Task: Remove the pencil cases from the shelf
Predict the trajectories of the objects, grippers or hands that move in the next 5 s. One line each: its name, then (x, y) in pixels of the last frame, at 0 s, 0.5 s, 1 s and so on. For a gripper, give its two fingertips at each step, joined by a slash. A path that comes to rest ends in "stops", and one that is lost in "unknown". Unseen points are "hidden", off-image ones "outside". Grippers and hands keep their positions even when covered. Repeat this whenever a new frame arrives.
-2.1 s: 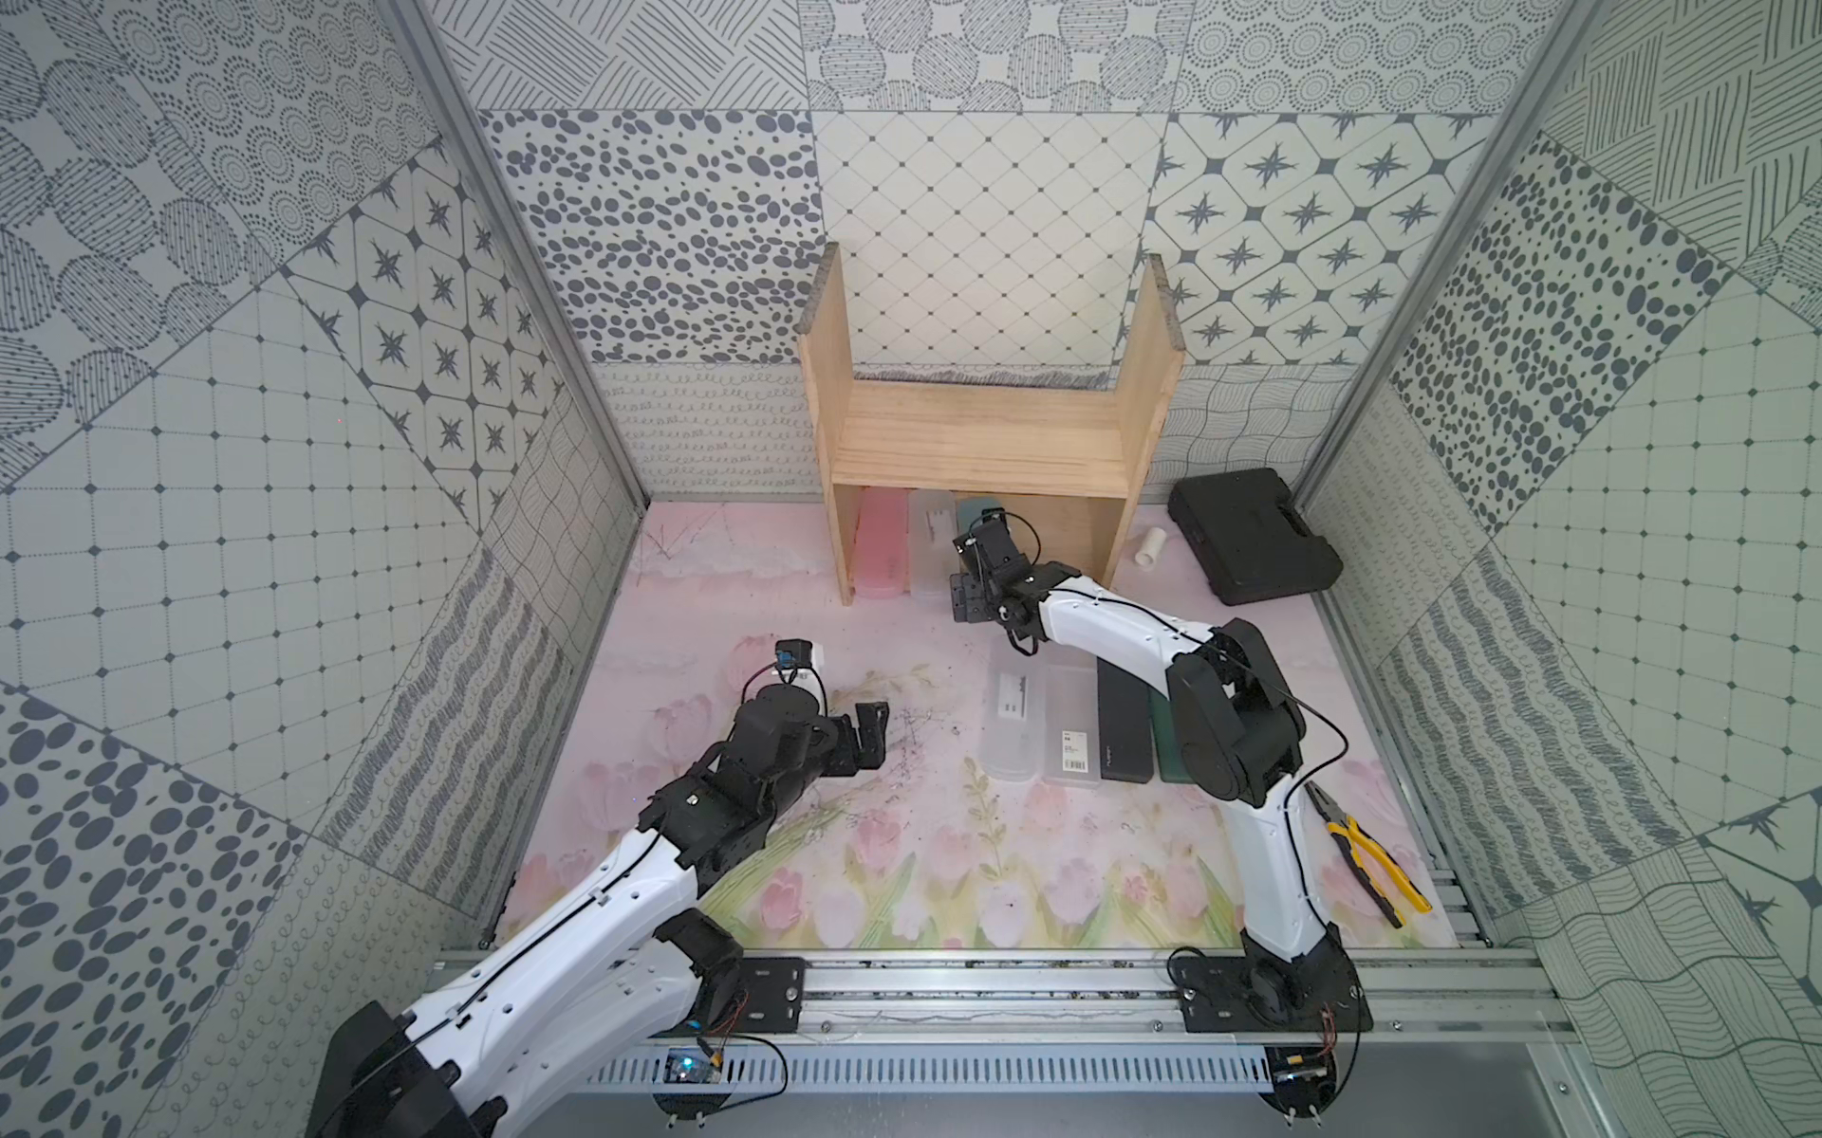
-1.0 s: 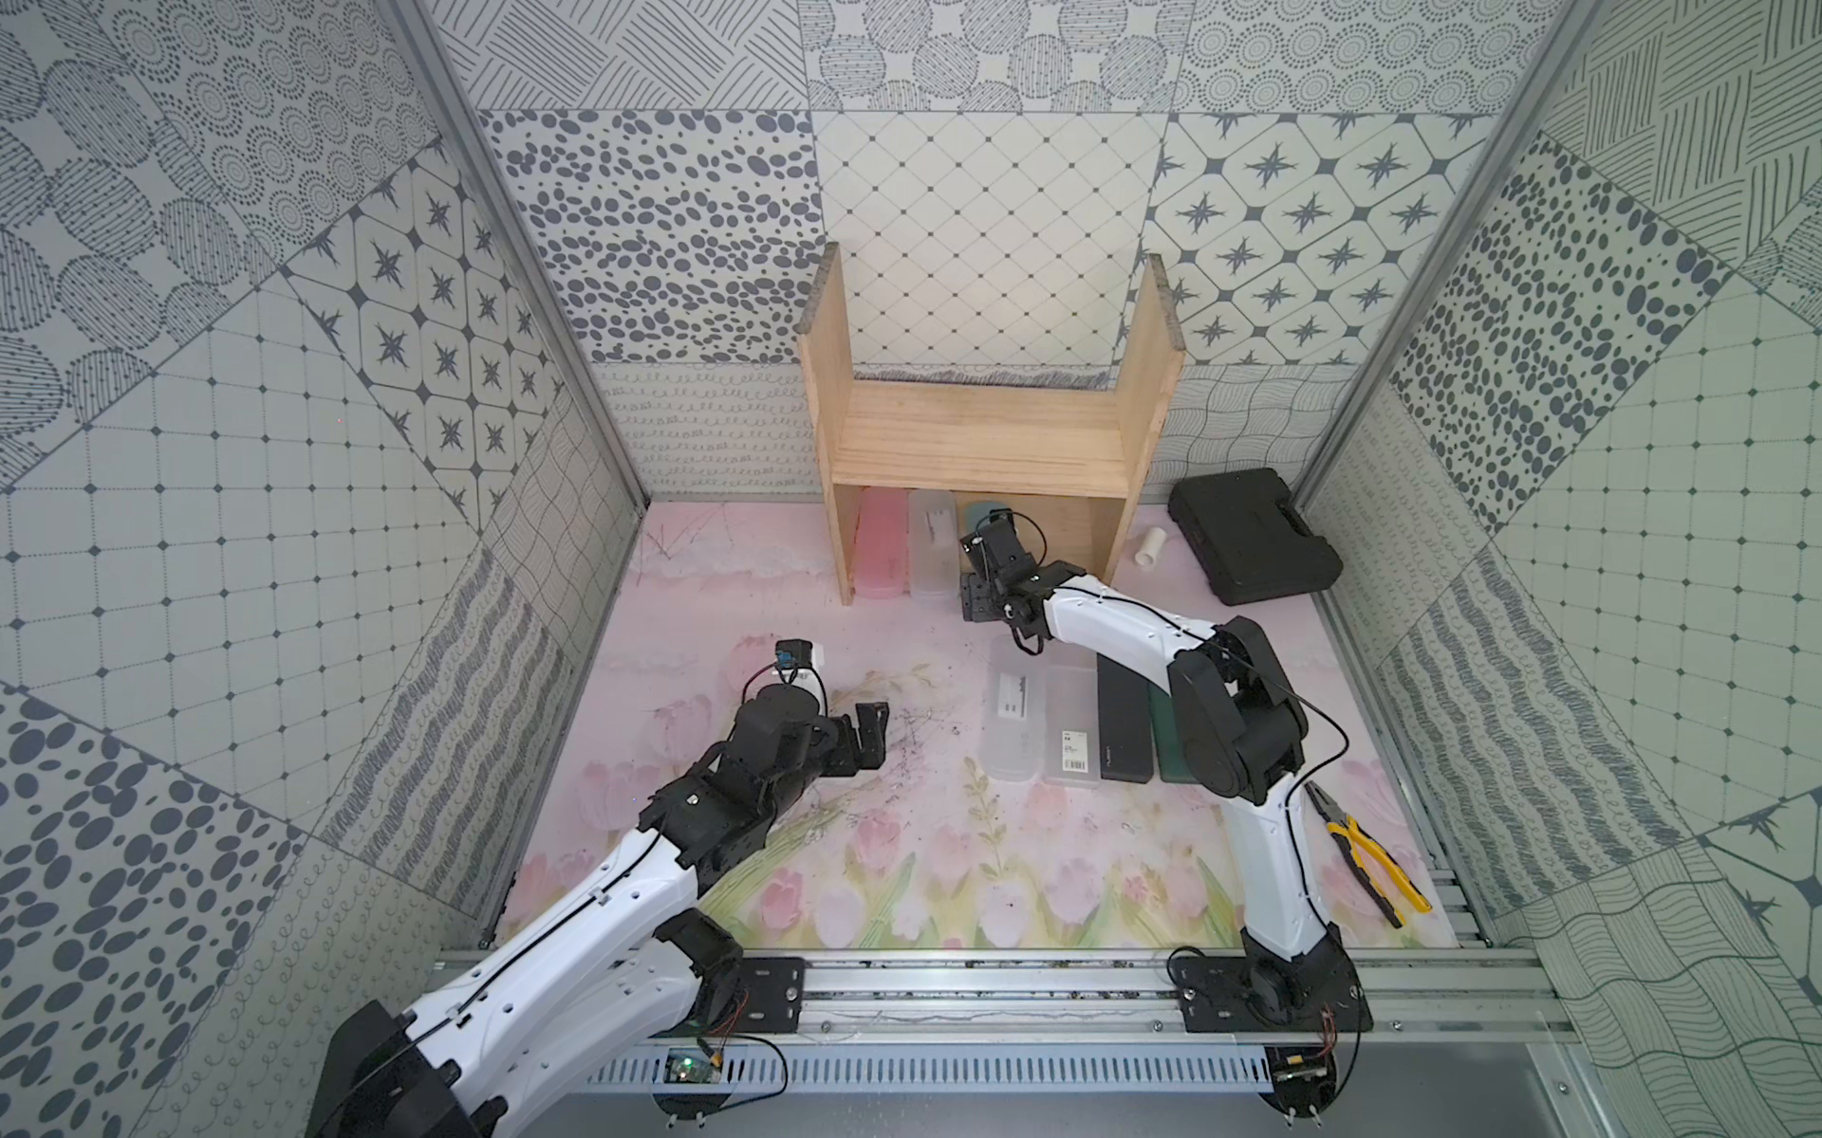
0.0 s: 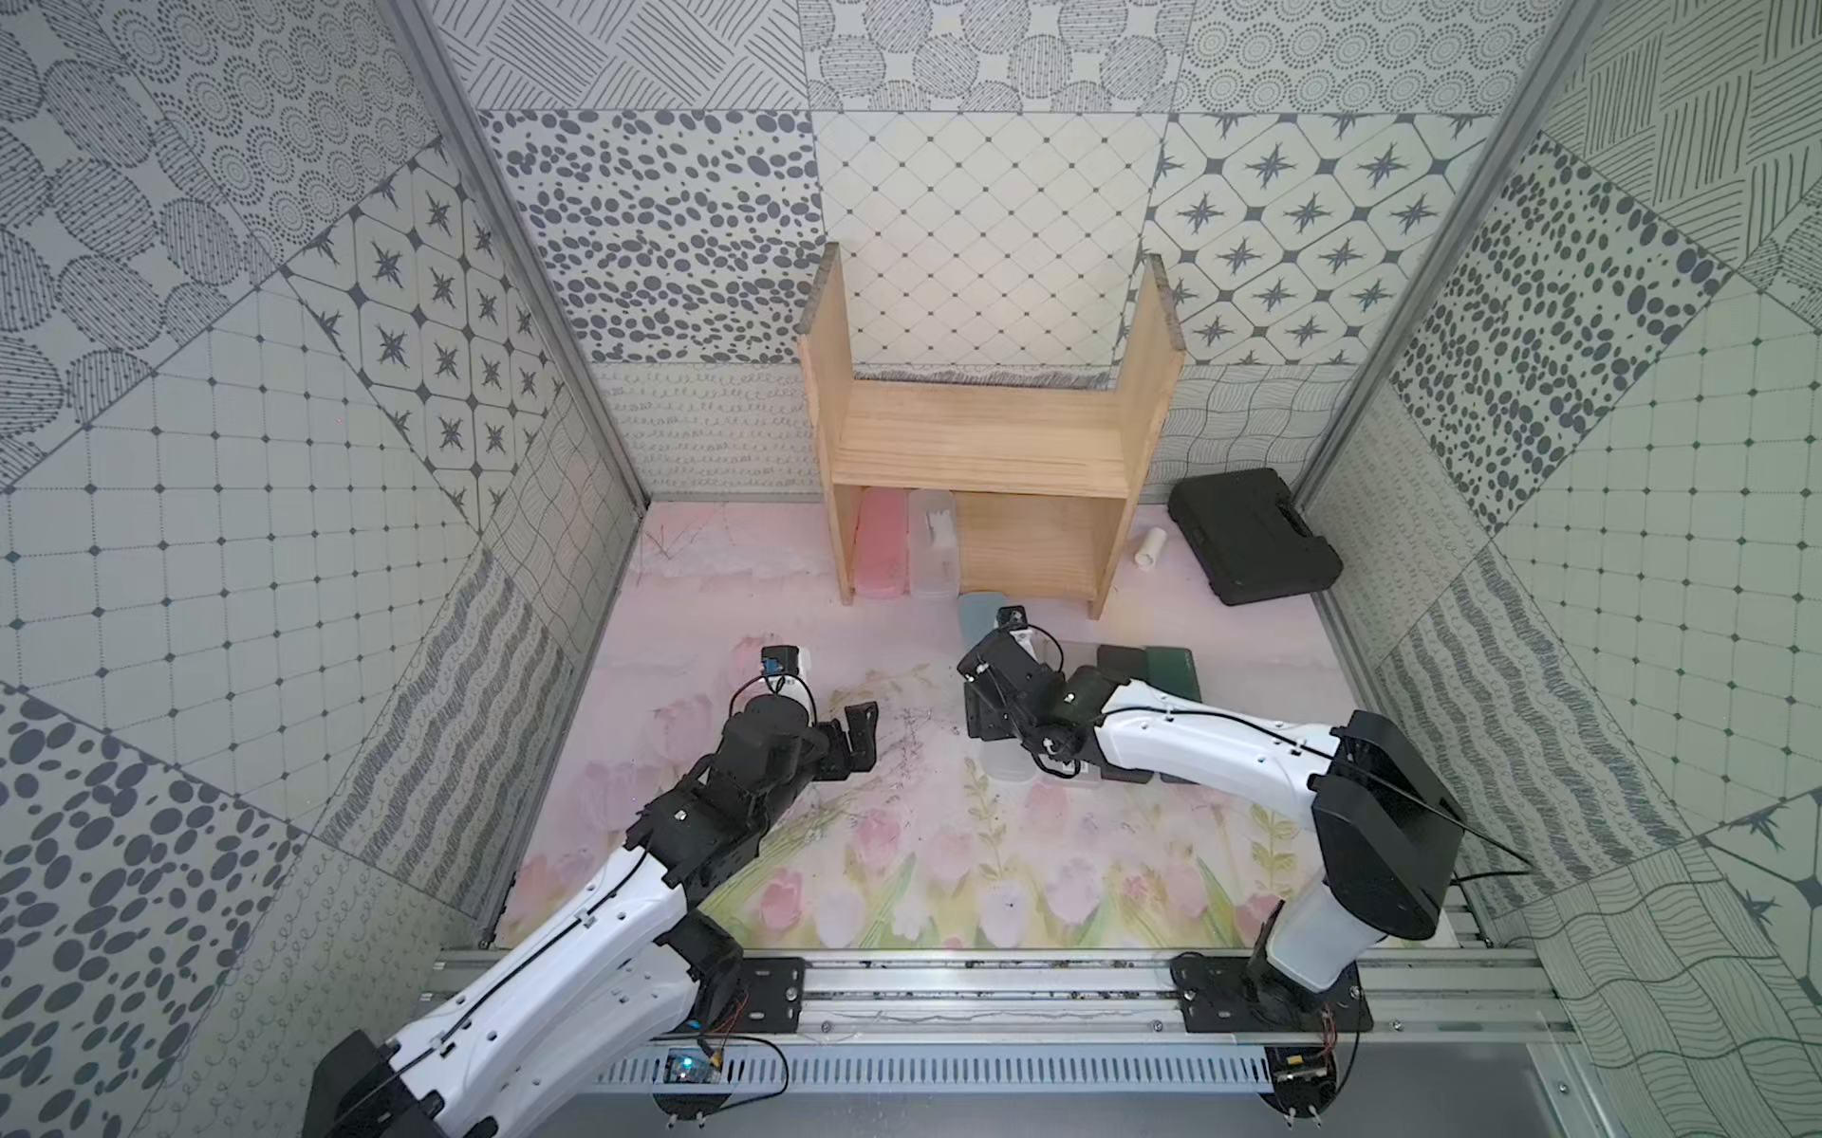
light blue pencil case: (985, 660) (958, 696) (953, 704) (954, 709) (968, 711) stops
robot's left gripper: (804, 711)/(873, 707) (799, 710)/(869, 705) (798, 710)/(869, 705) (798, 710)/(868, 705) (798, 710)/(868, 704) (798, 710)/(868, 704) (797, 709)/(867, 705) (829, 671)/(900, 667) (895, 617)/(964, 617) (922, 585)/(985, 588) (922, 571)/(984, 573)
robot's right gripper: (974, 700)/(1030, 693) (939, 737)/(995, 731) (928, 740)/(983, 739) (927, 742)/(983, 745) (943, 744)/(998, 748) (940, 745)/(1001, 749) (933, 732)/(1001, 733) (1013, 690)/(1081, 685) (1056, 711)/(1126, 691) stops

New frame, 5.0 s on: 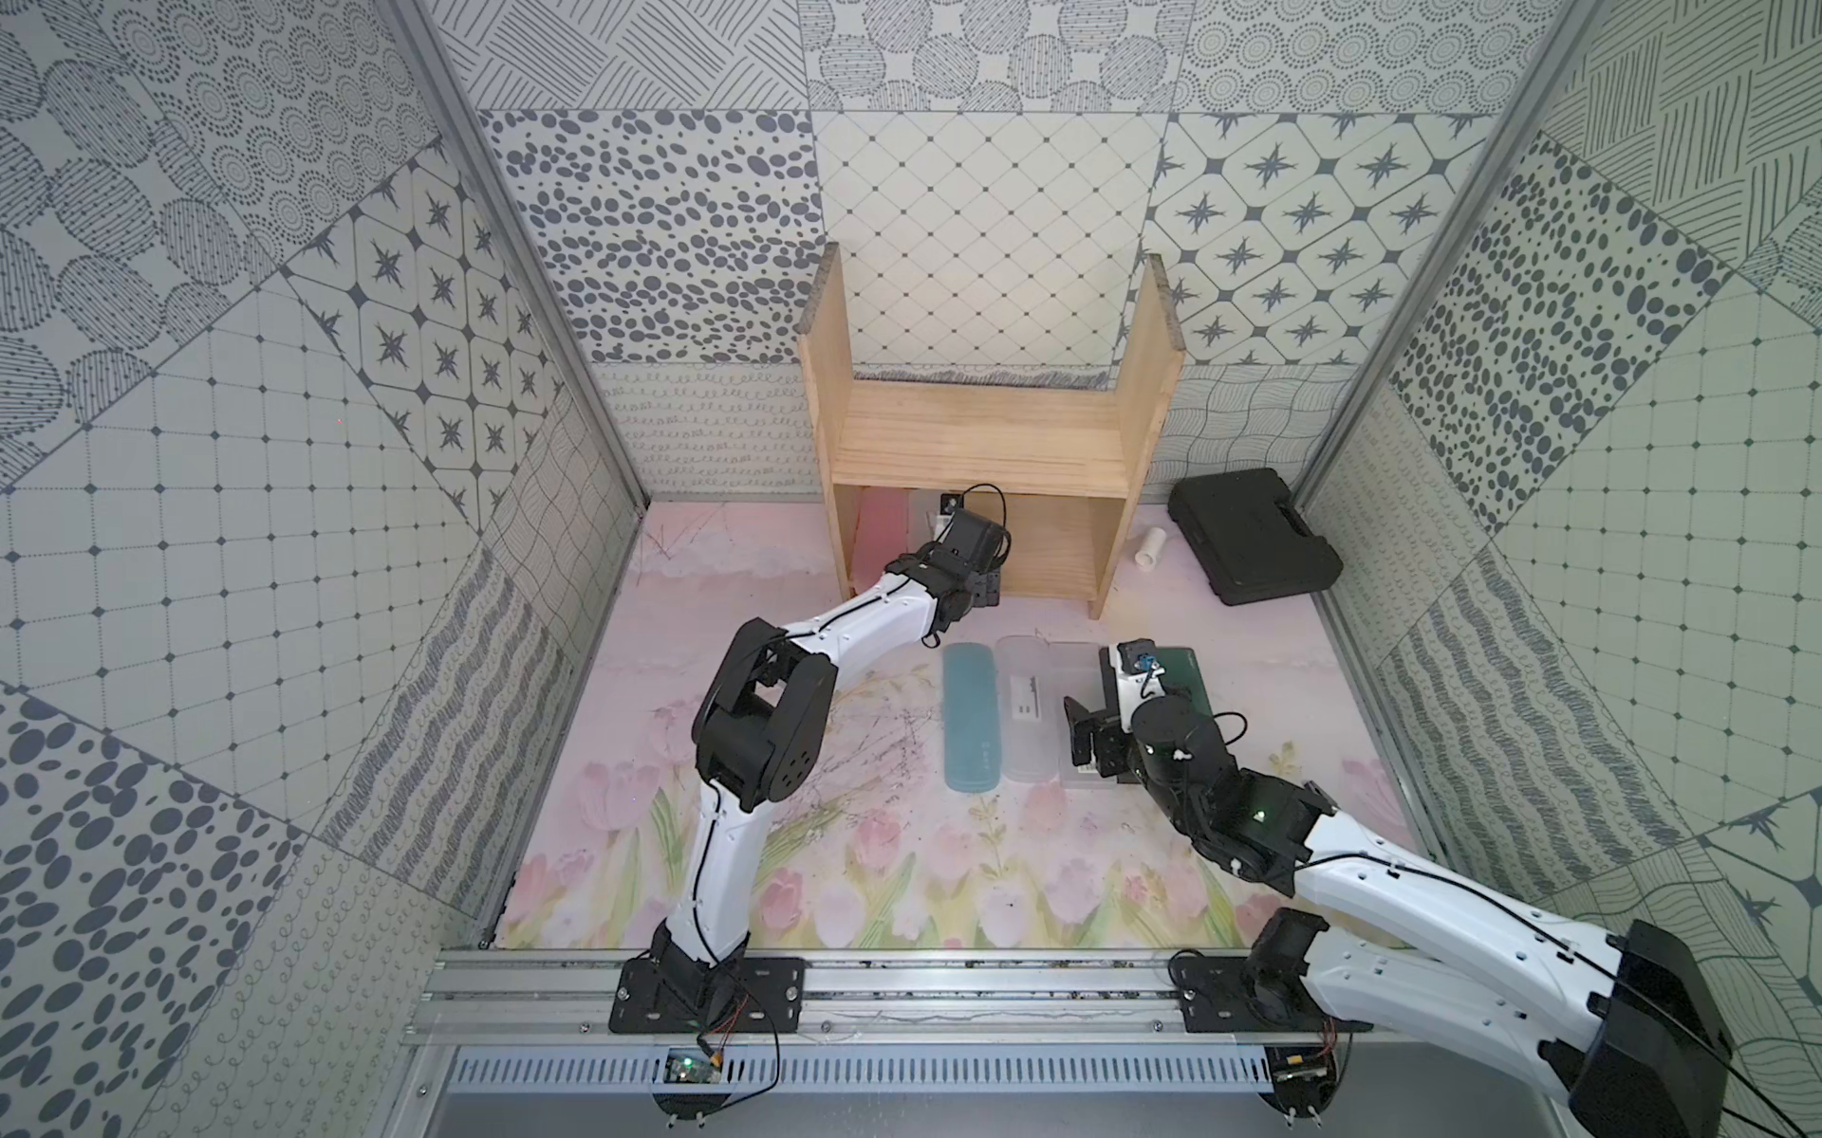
clear pencil case: (934, 541) (934, 541) (934, 541) (934, 541) (934, 541) (943, 560) (954, 583) (942, 660) (897, 714) stops
robot's left gripper: (922, 571)/(984, 573) (910, 573)/(970, 574) (912, 574)/(971, 575) (919, 574)/(975, 575) (924, 573)/(973, 575) (916, 582)/(967, 584) (928, 621)/(982, 629) (902, 702)/(960, 714) (863, 754)/(921, 762) (874, 756)/(930, 764) (879, 751)/(943, 759)

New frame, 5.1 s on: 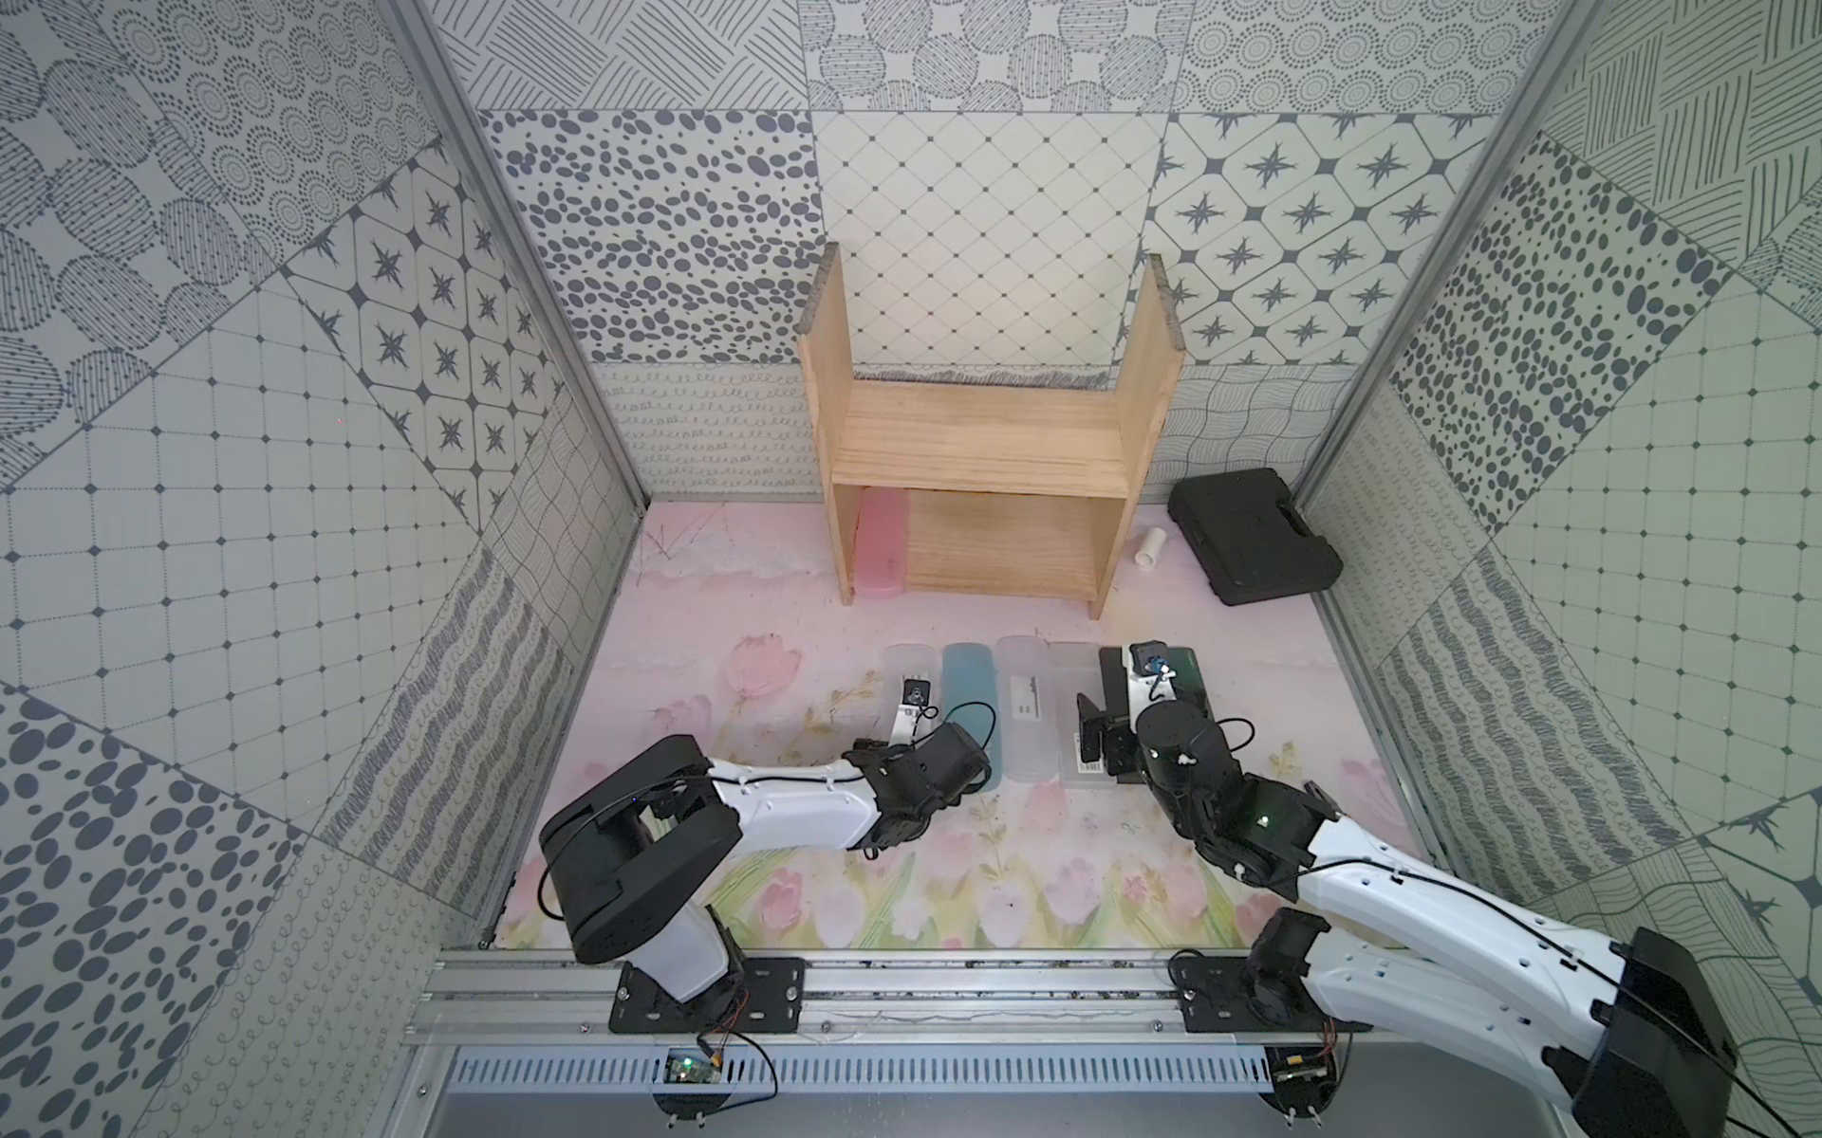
pink pencil case: (883, 541) (883, 541) (883, 541) (883, 541) (883, 541) (883, 541) (883, 541) (889, 541) (897, 542) (902, 555) (891, 598)
robot's left gripper: (878, 749)/(944, 757) (868, 691)/(942, 692) (849, 632)/(917, 625) (857, 598)/(918, 592) (854, 593)/(915, 591) (854, 581)/(911, 580) (863, 573)/(917, 572) (867, 569)/(921, 568) (873, 565)/(922, 565) (876, 576)/(926, 578) (864, 624)/(918, 628)

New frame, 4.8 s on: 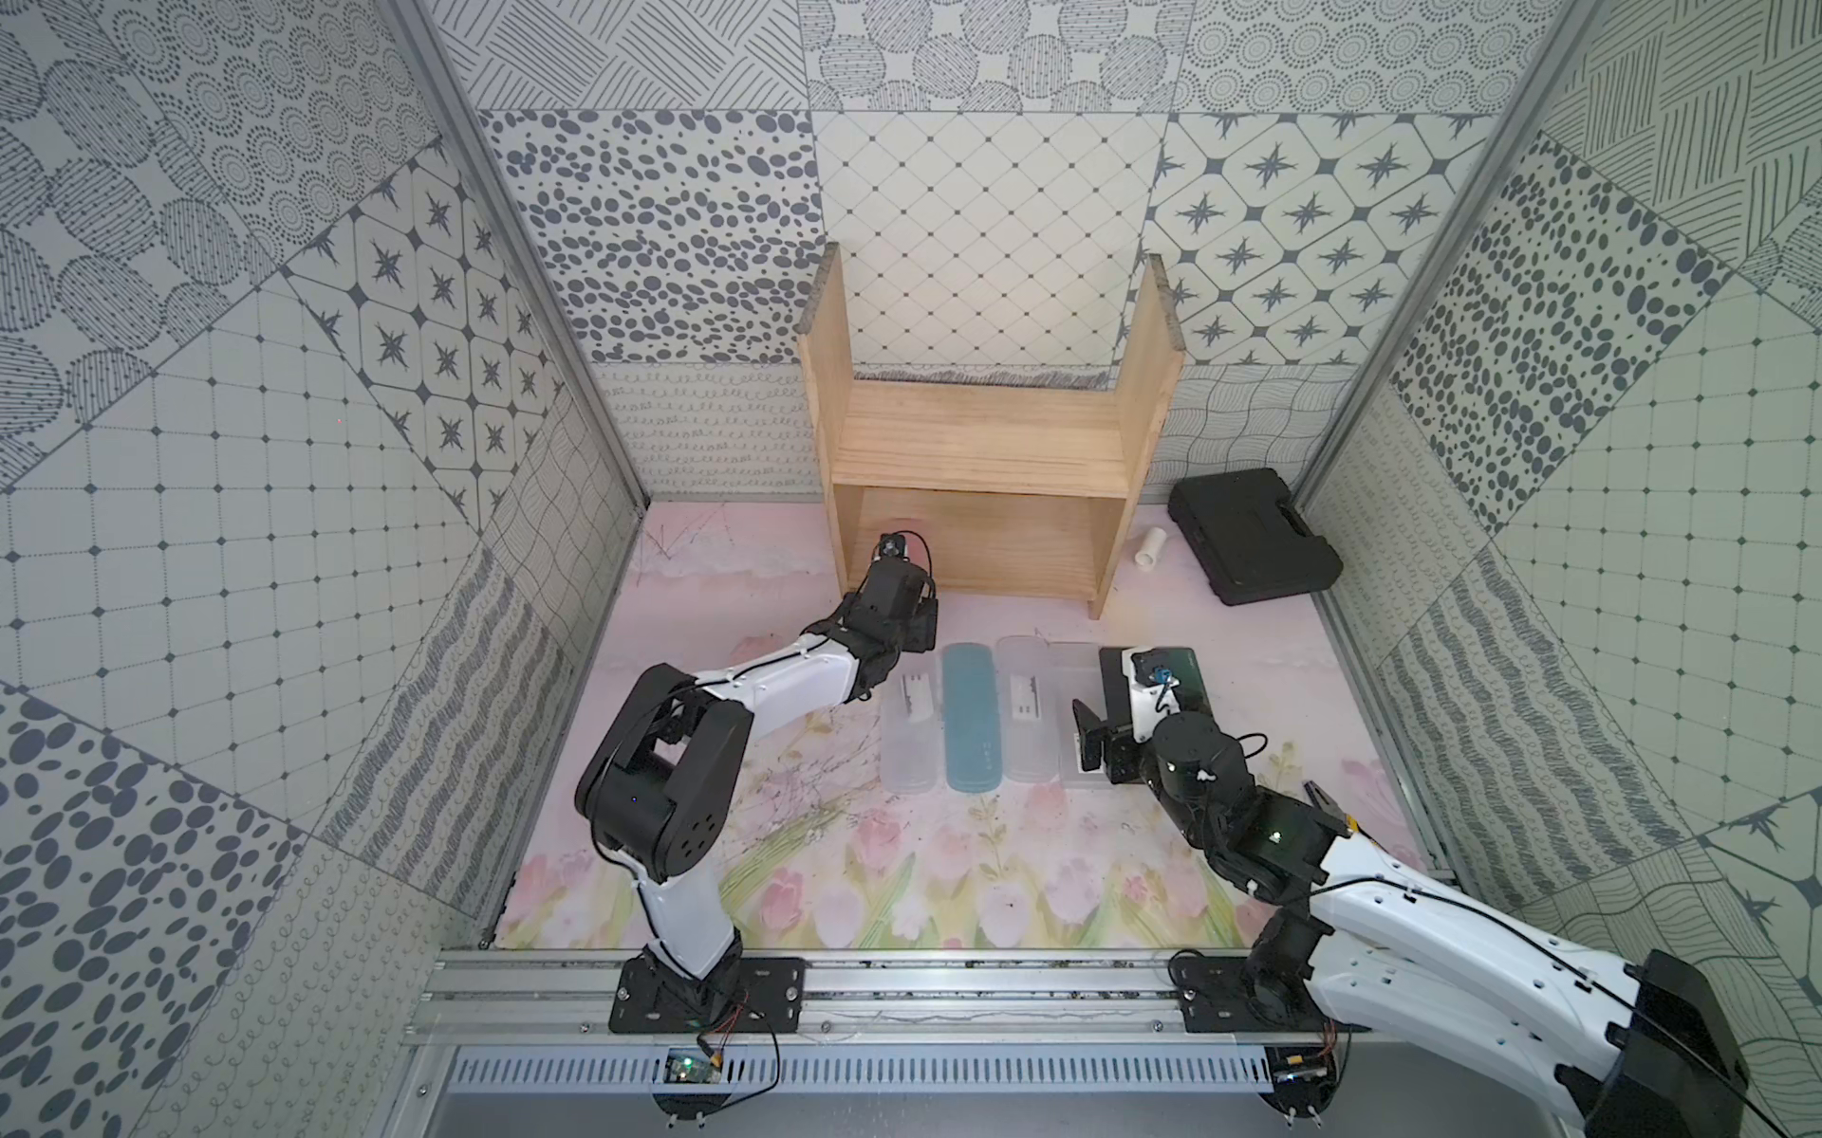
pink pencil case: (902, 578) (868, 640) (834, 703) (841, 711) stops
robot's left gripper: (874, 605)/(926, 609) (832, 673)/(889, 675) (800, 737)/(857, 734) (806, 745)/(862, 742) (822, 737)/(877, 736) (833, 736)/(888, 736) (832, 737)/(887, 735) (825, 740)/(884, 737) (818, 741)/(887, 736) (800, 697)/(874, 693) (752, 683)/(828, 686)
robot's right gripper: (1075, 704)/(1147, 684) (1078, 702)/(1151, 684) (1079, 703)/(1152, 684) (1080, 702)/(1153, 683) (1080, 701)/(1153, 683) (1082, 700)/(1155, 682) (1082, 700)/(1156, 682) (1082, 701)/(1156, 683) (1082, 701)/(1156, 683) (1103, 697)/(1179, 683) (1207, 658)/(1286, 671)

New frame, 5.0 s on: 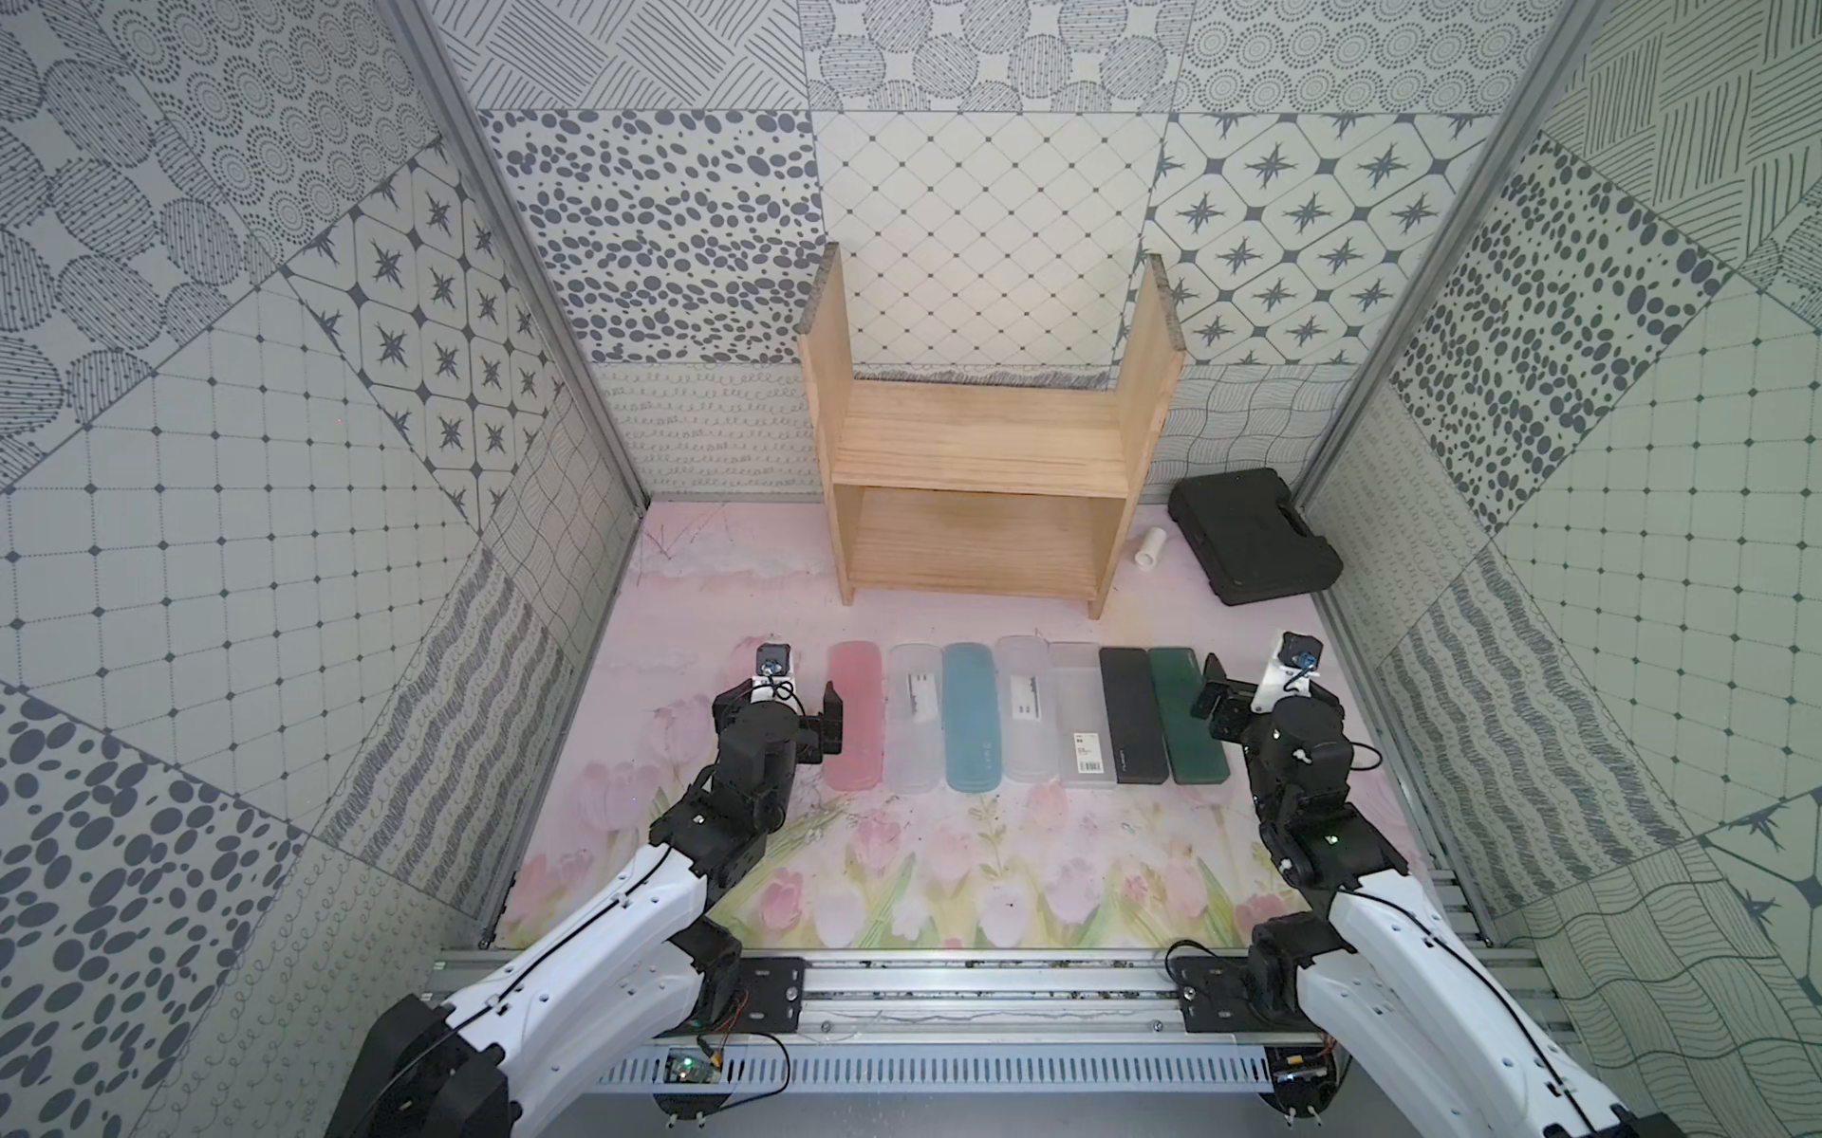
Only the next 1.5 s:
robot's right gripper: (1207, 658)/(1286, 672) (1211, 652)/(1286, 664) (1187, 659)/(1257, 666) (1174, 649)/(1241, 656)

